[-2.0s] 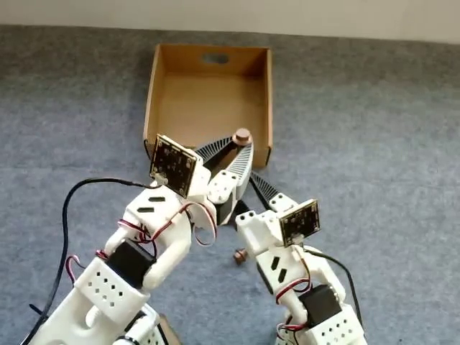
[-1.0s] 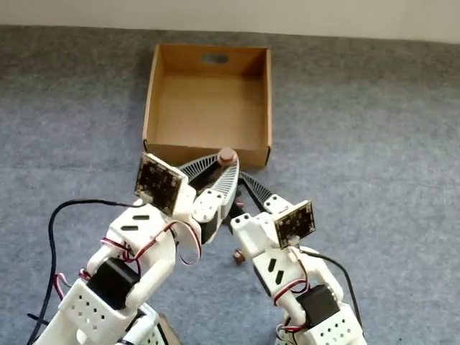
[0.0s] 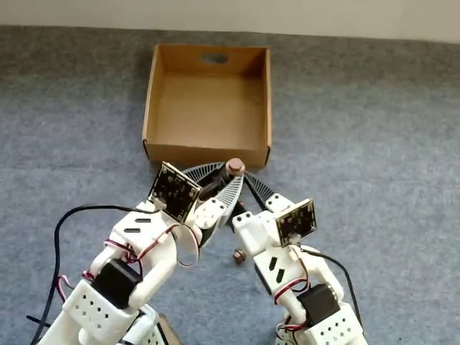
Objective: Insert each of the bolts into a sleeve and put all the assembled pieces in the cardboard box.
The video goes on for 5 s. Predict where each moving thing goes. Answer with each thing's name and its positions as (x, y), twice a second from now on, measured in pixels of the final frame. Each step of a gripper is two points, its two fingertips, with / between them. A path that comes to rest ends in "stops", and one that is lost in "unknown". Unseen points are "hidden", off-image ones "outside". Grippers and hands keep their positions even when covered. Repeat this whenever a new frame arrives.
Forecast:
copper bolt: (234, 177) (234, 183) (234, 183) (247, 172) (271, 153) (257, 120) (241, 108) (240, 118) (243, 129) (244, 130) hidden
black sleeve: (233, 183) (234, 184) (234, 184) (247, 174) (270, 157) (257, 120) hidden hidden hidden hidden hidden
left gripper: (226, 165)/(243, 173) (212, 170)/(244, 189) (153, 186)/(175, 194) (130, 194)/(147, 197) (131, 197)/(149, 200) (132, 201)/(149, 203) (133, 214)/(148, 217) stops
right gripper: (221, 179)/(243, 172) (221, 179)/(243, 172) (221, 179)/(243, 172) (234, 170)/(258, 162) (257, 155)/(282, 147) (247, 120)/(268, 115) (235, 105)/(253, 101) (236, 114)/(251, 111) (239, 127)/(253, 124) (239, 128)/(256, 124) (240, 127)/(259, 123)

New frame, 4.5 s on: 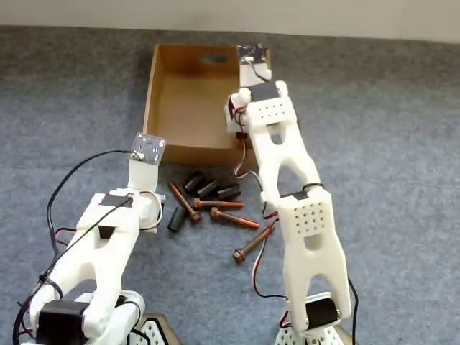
copper bolt: (244, 130) hidden hidden hidden (255, 138) (255, 138) (251, 138) (246, 138) stops
black sleeve: hidden hidden hidden hidden (255, 138) (255, 138) (251, 139) (246, 139) stops
right gripper: (239, 128)/(256, 124) (240, 127)/(259, 123) (241, 126)/(262, 122) (249, 116)/(270, 112) (269, 108)/(290, 106) (283, 116)/(304, 116) (276, 117)/(298, 116) (271, 117)/(296, 116) (303, 98)/(328, 100) (288, 125)/(311, 123) (258, 164)/(280, 157)

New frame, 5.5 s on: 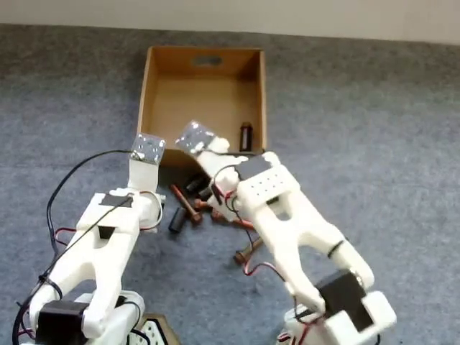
right gripper: (229, 203)/(248, 190) (227, 204)/(245, 190) (226, 205)/(243, 189) (225, 206)/(240, 188) (229, 203)/(242, 187) (230, 201)/(241, 188) (230, 200)/(241, 188) (244, 194)/(256, 183) (278, 194)/(293, 187) (299, 208)/(315, 204) (297, 208)/(312, 204)

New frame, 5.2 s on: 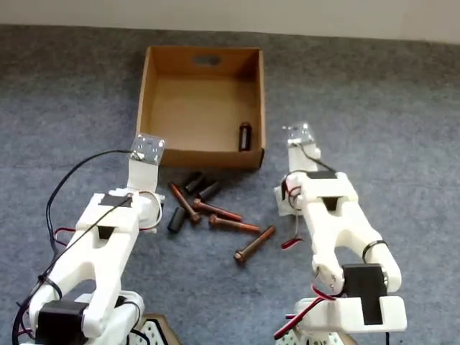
black sleeve: hidden hidden (296, 197) (298, 203) (309, 203) (315, 203) (315, 203) (316, 203) (316, 203) (330, 205) (333, 206)
left gripper: (133, 218)/(147, 221) (133, 218)/(147, 221) (136, 215)/(150, 218) (152, 200)/(166, 206) (186, 217)/(198, 226) (213, 233)/(225, 245) (224, 239)/(237, 254) (228, 239)/(241, 256) (231, 239)/(246, 258) (233, 239)/(248, 259) (232, 241)/(243, 257)
right gripper: (295, 208)/(311, 204) (295, 206)/(311, 203) (289, 198)/(307, 195) (287, 202)/(307, 201) (299, 201)/(319, 202) (304, 201)/(324, 202) (304, 201)/(324, 202) (305, 201)/(325, 202) (305, 201)/(325, 203) (320, 201)/(339, 207) (324, 201)/(342, 209)

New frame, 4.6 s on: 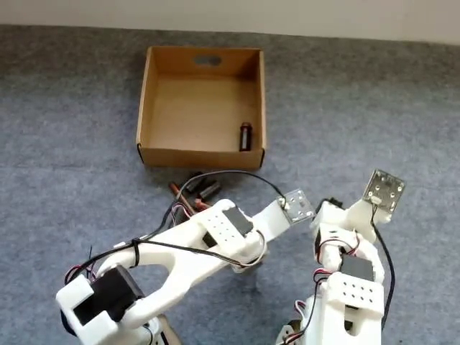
copper bolt: hidden hidden (198, 245) (198, 248) (198, 252) (198, 252) (198, 252) (198, 252) (197, 248) (198, 240) (199, 234)
left gripper: (234, 239)/(248, 259) (231, 241)/(241, 256) (209, 236)/(212, 251) (195, 232)/(197, 249) (194, 231)/(199, 249) (187, 226)/(200, 240) (177, 243)/(199, 248) (180, 248)/(199, 253) (180, 249)/(197, 255) (176, 241)/(191, 243) (178, 233)/(194, 232)

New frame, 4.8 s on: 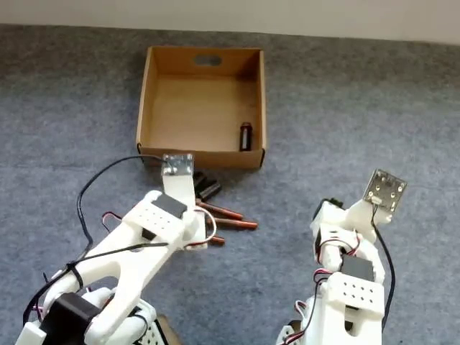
copper bolt: (198, 236) (201, 231) (202, 229) (202, 228) (201, 228) (201, 229) (201, 229) (201, 229) (201, 229) (199, 229) (190, 242)
left gripper: (177, 234)/(193, 234) (179, 232)/(195, 229) (180, 231)/(197, 226) (180, 230)/(200, 222) (180, 230)/(201, 221) (180, 232)/(199, 224) (179, 229)/(197, 222) (179, 229)/(195, 223) (179, 230)/(193, 225) (179, 229)/(190, 224) (180, 237)/(191, 235)

